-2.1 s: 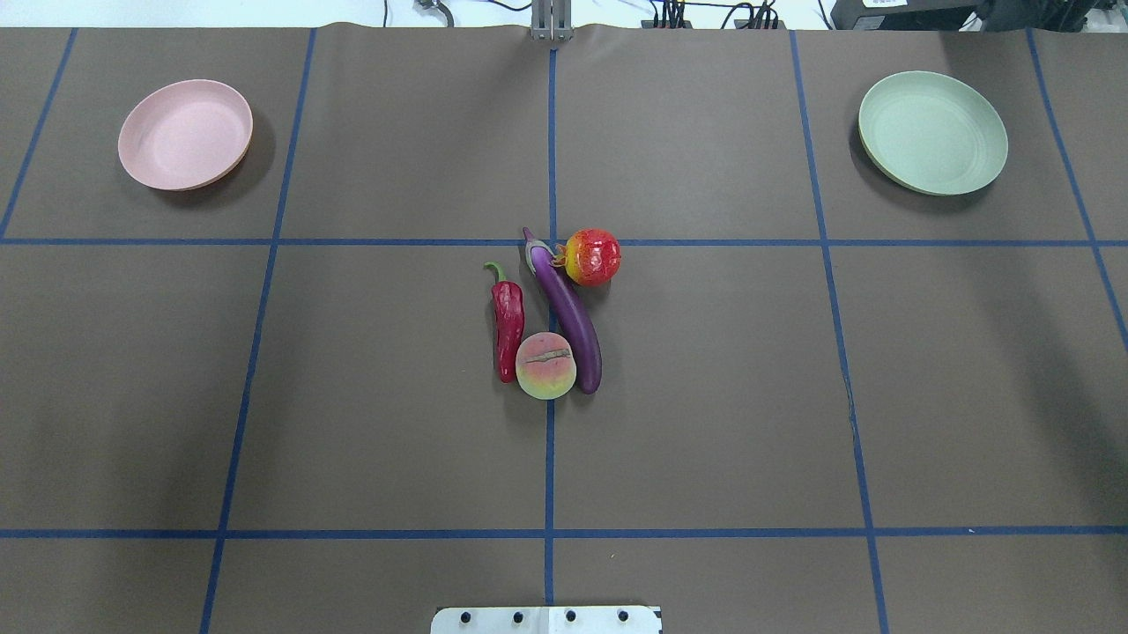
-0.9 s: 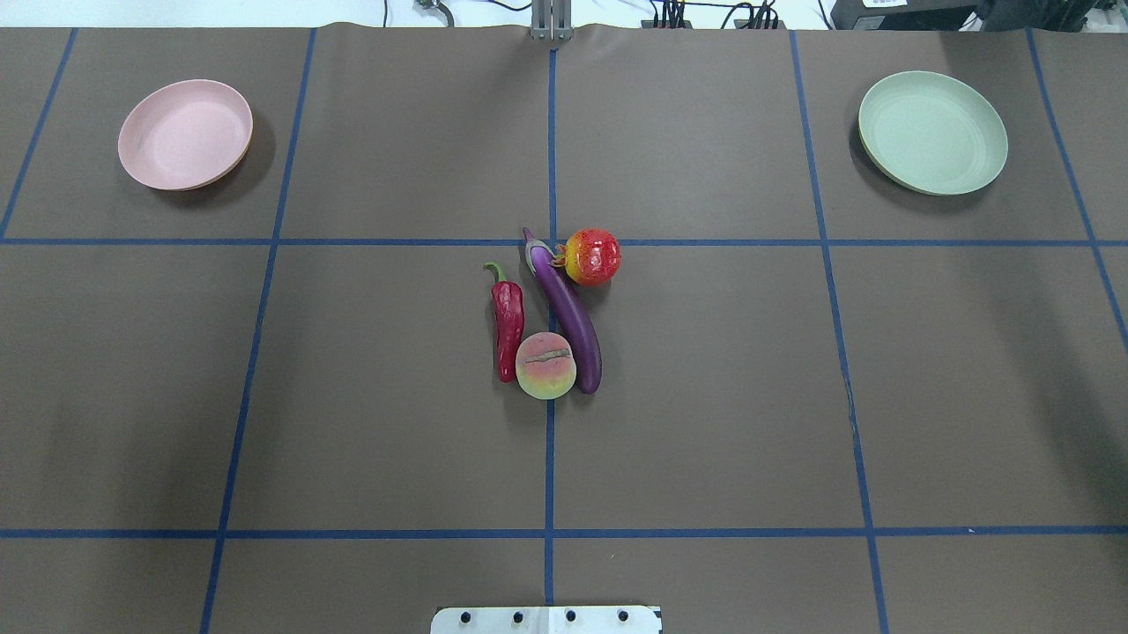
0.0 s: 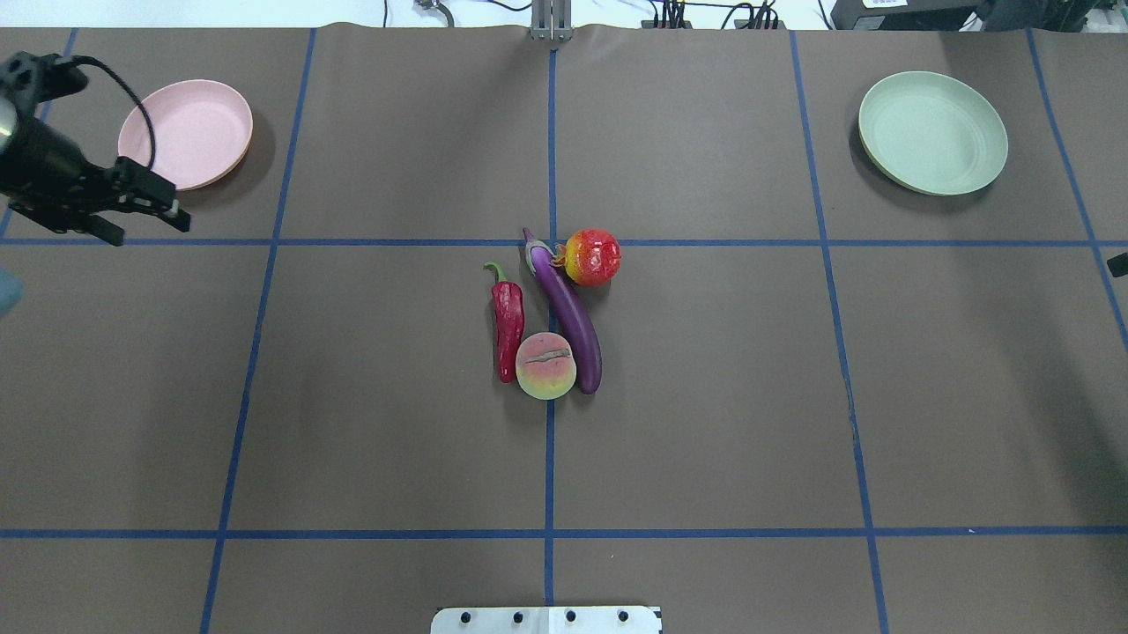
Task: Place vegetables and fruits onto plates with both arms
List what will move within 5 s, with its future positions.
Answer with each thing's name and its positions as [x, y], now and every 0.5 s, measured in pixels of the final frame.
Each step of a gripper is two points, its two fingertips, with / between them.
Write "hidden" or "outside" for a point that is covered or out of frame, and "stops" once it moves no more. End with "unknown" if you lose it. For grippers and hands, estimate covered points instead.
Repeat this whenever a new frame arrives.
red chili pepper: [508, 324] [508, 324] [508, 324] [508, 324] [508, 324] [503, 315] [429, 237] [258, 166] [187, 135] [169, 97] [201, 111]
robot's left gripper: [125, 240]/[188, 229] [289, 271]/[353, 264] [416, 288]/[482, 288] [465, 321]/[529, 328] [475, 324]/[534, 332] [496, 326]/[517, 328] [422, 241]/[445, 241] [249, 173]/[271, 173] [179, 131]/[201, 128] [167, 104]/[189, 99] [158, 96]/[217, 81]
robot's right gripper: [1111, 270]/outside [1044, 292]/[1090, 282] [992, 290]/[1038, 280] [984, 294]/[1030, 285] [980, 298]/[1026, 290] [979, 299]/[1026, 291] [930, 271]/[981, 269] [724, 290]/[787, 297] [628, 322]/[693, 334] [608, 316]/[673, 329] [587, 271]/[650, 288]

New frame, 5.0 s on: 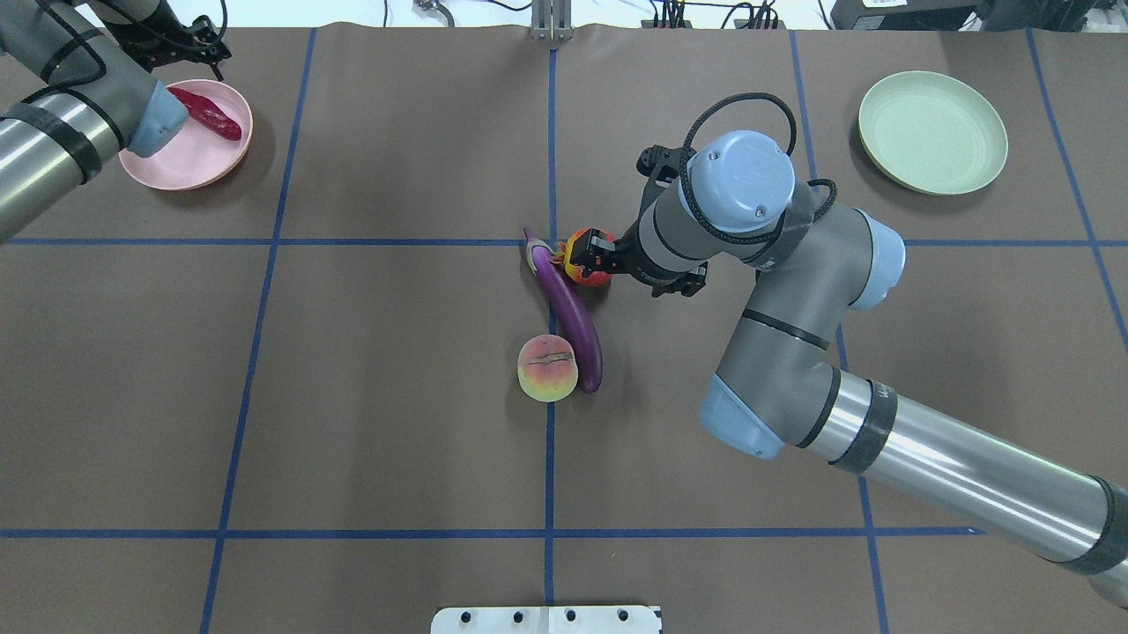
red pomegranate: [590, 257] [590, 257] [590, 257] [590, 257] [590, 257] [594, 263] [592, 255] [646, 187] [775, 117] [906, 89] [954, 98]
robot's left gripper: [158, 96]/[214, 81] [168, 95]/[231, 83] [174, 90]/[237, 79] [183, 89]/[246, 78] [188, 89]/[251, 78] [188, 89]/[252, 78] [191, 86]/[254, 74] [222, 93]/[284, 78] [340, 148]/[397, 124] [457, 212]/[510, 179] [523, 283]/[574, 247]
robot's right gripper: [588, 276]/[652, 293] [578, 238]/[639, 258] [573, 218]/[624, 253] [579, 217]/[627, 258] [581, 221]/[627, 263] [576, 236]/[622, 278] [576, 236]/[615, 272] [624, 167]/[663, 204] [758, 97]/[803, 123] [886, 76]/[936, 91] [930, 88]/[981, 100]

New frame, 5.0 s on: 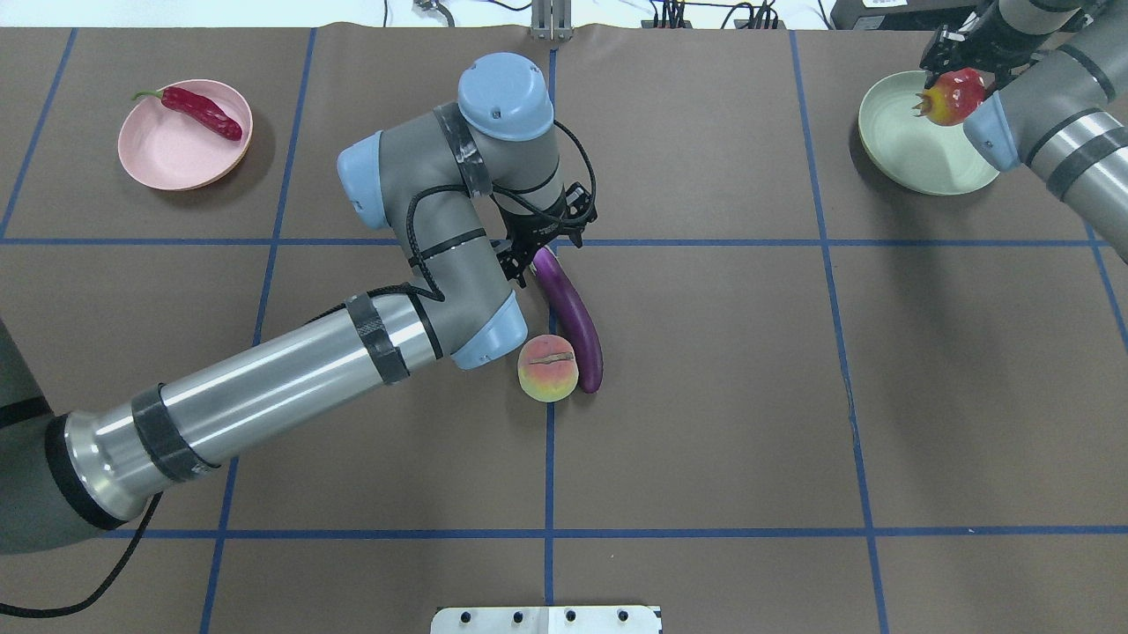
purple eggplant: [569, 312] [573, 309] [577, 307] [558, 278] [477, 176] [339, 118] [208, 122] [162, 137] [159, 138] [161, 133] [166, 129]
red pomegranate: [953, 97] [955, 110] [957, 123] [959, 132] [959, 132] hidden hidden hidden [962, 132] stops
robot's left gripper: [520, 277]/[572, 242] [539, 306]/[589, 272] [548, 307]/[581, 284] [559, 279]/[580, 265] [507, 163]/[530, 147] [331, 108]/[353, 96] [186, 121]/[207, 108] [139, 139]/[156, 124] [134, 140]/[153, 119] [133, 126]/[174, 82] [145, 112]/[187, 67]
robot's right gripper: [928, 86]/[979, 99] [940, 99]/[990, 112] [937, 96]/[998, 112] [920, 84]/[982, 101] [838, 121]/[896, 150] [761, 161]/[815, 198] [730, 173]/[783, 214] [715, 179]/[768, 221] [697, 197]/[749, 241] [649, 255]/[703, 301] [590, 310]/[641, 361]

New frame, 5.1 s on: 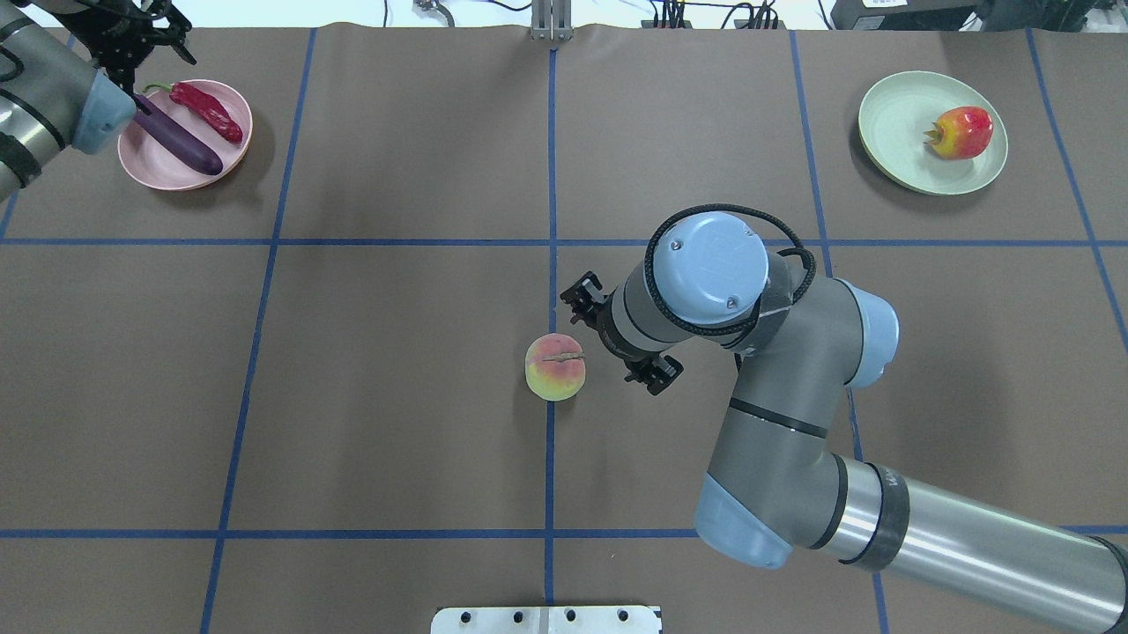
pink-yellow peach: [555, 366] [555, 366] [555, 366] [555, 366] [555, 366] [553, 363] [552, 361] [599, 311] [692, 210] [814, 144] [869, 127]
robot's left gripper: [147, 111]/[189, 65] [157, 100]/[200, 53] [164, 104]/[210, 56] [116, 160]/[175, 120] [96, 190]/[158, 155] [96, 192]/[158, 156] [96, 192]/[159, 156] [97, 191]/[160, 155] [97, 190]/[160, 154] [84, 204]/[148, 168] [79, 218]/[145, 184]
robot's right gripper: [580, 322]/[630, 373] [554, 347]/[601, 399] [540, 346]/[586, 398] [536, 343]/[580, 397] [531, 339]/[573, 393] [528, 337]/[569, 391] [531, 345]/[567, 392] [543, 311]/[577, 356] [654, 194]/[694, 235] [796, 129]/[844, 154] [865, 117]/[916, 133]

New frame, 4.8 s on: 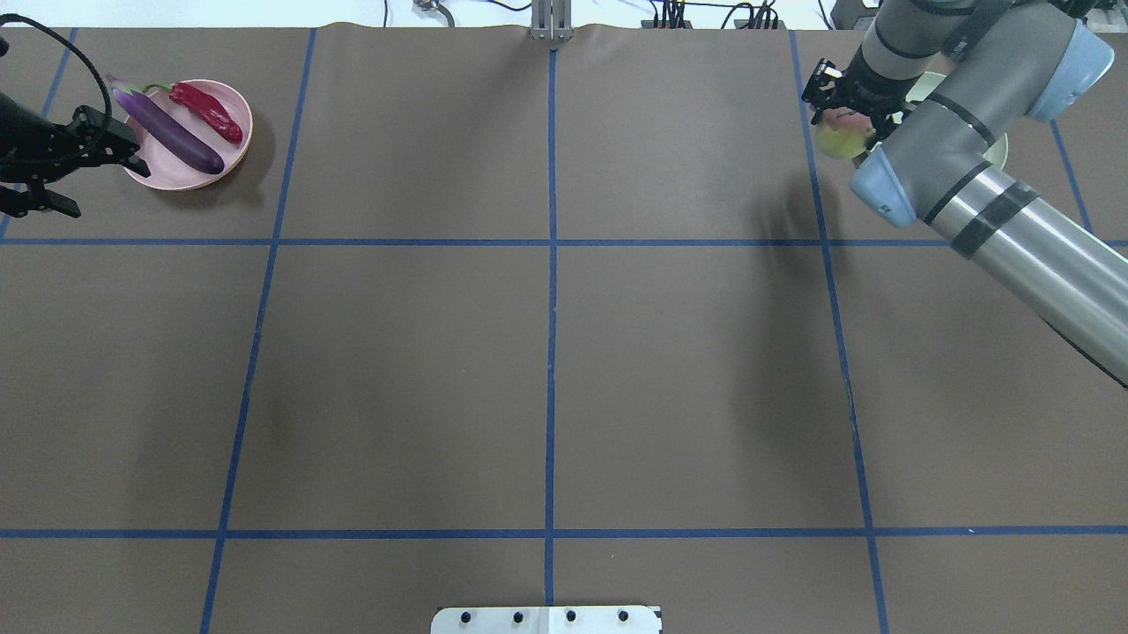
pink-yellow peach: [844, 130] [903, 122] [911, 138] stops
robot's left gripper: [78, 215]/[144, 180] [81, 219]/[147, 184] [65, 229]/[134, 201] outside/[73, 258] outside outside outside outside stops
robot's right gripper: [846, 116]/[896, 135] [880, 119]/[932, 134] [903, 118]/[966, 133] [944, 145]/[1008, 160] [1041, 197]/[1108, 209] outside outside outside outside outside outside

